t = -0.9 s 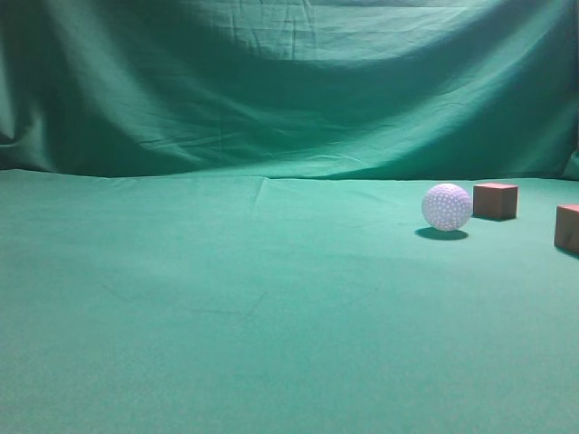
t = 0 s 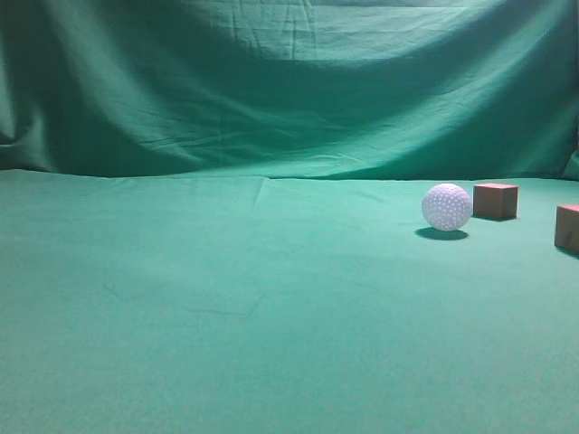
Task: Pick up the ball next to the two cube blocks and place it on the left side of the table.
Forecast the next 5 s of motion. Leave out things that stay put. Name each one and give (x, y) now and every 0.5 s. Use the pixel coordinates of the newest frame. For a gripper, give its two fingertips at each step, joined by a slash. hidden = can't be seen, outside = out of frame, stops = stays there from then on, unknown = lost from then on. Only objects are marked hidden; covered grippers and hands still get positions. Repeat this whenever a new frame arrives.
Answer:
white dimpled ball: (447, 207) (447, 207) (447, 207) (447, 207) (447, 207) (447, 207) (375, 182) (263, 144) (154, 112) (83, 154) (19, 194)
black gripper: outside outside outside outside (493, 103)/(563, 110) (432, 175)/(505, 177) (338, 183)/(404, 184) (231, 147)/(286, 151) (127, 118)/(171, 124) (61, 154)/(107, 162) (5, 176)/(51, 184)

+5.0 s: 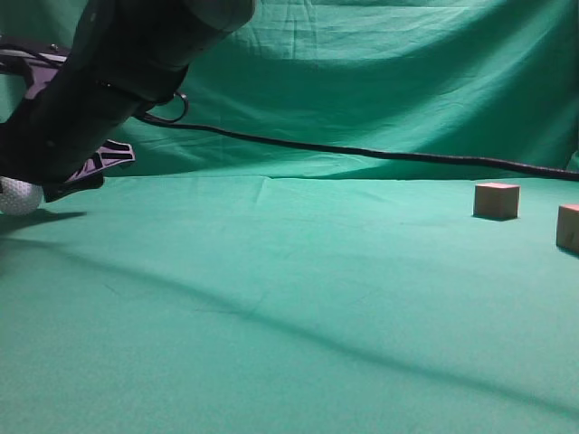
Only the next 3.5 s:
black gripper: (0, 188)/(47, 197) (64, 32)/(91, 36) outside outside outside outside outside outside

